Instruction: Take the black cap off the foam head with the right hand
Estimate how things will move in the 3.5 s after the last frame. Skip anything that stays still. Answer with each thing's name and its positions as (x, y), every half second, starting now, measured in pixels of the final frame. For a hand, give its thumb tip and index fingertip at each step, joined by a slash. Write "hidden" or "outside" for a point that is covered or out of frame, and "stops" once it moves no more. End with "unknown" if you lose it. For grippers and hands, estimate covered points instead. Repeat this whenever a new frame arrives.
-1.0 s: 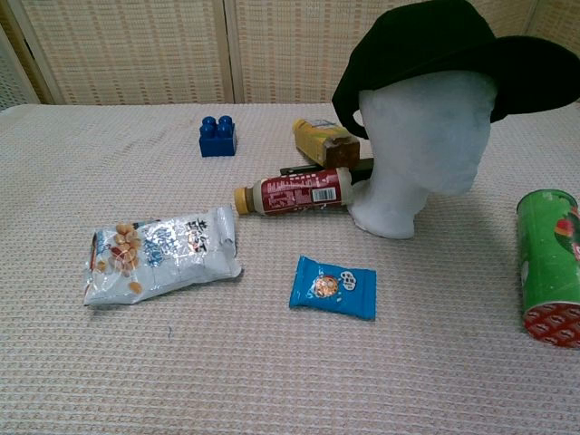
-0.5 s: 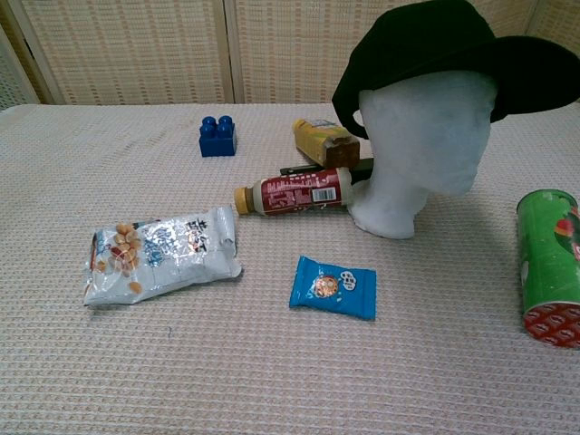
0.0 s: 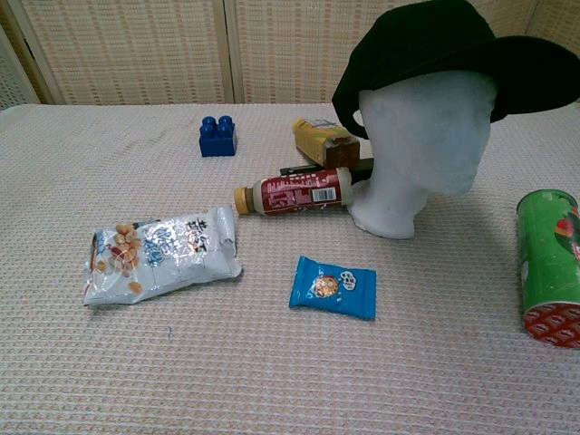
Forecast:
black baseball cap: (450, 60) (450, 60) (450, 60) (457, 57) (478, 45) (509, 65) (533, 129) (535, 152)
right black robot hand: outside outside (520, 93)/(500, 43) (535, 70)/(519, 32) outside outside outside (571, 154)/(546, 120)

